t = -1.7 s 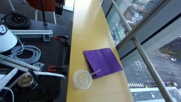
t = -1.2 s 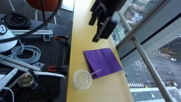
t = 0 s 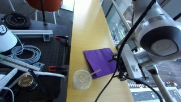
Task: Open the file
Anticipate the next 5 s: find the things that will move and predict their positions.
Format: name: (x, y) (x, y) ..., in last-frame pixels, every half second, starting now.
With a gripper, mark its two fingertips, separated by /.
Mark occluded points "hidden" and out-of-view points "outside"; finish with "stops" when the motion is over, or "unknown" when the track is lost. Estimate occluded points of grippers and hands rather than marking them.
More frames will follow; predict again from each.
purple file folder: (103, 63) (103, 63) (103, 63) (103, 63) (103, 66) (103, 67) (102, 65) (101, 63) (99, 60) (98, 53) (96, 46)
gripper: (113, 77)/(109, 63) (104, 81)/(102, 68) (99, 80)/(97, 68) (97, 77)/(96, 72) (104, 73)/(104, 72) (109, 67)/(109, 67) (101, 47)/(101, 47) (87, 40)/(87, 40) (82, 37)/(82, 37) (85, 25)/(85, 25) (88, 28)/(88, 28)

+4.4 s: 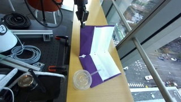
purple file folder: (98, 54) (96, 47) (96, 56) (106, 68) (107, 68) (105, 65) (104, 63) (103, 64) (102, 66) stops
gripper: (84, 28)/(84, 28) (88, 25)/(88, 25) (93, 42)/(93, 42) (105, 56)/(105, 56) (102, 55)/(102, 55) (91, 45)/(91, 45) (87, 43)/(87, 43) (85, 41)/(85, 41) (85, 37)/(85, 37) (88, 37)/(87, 37) (89, 37)/(85, 35)

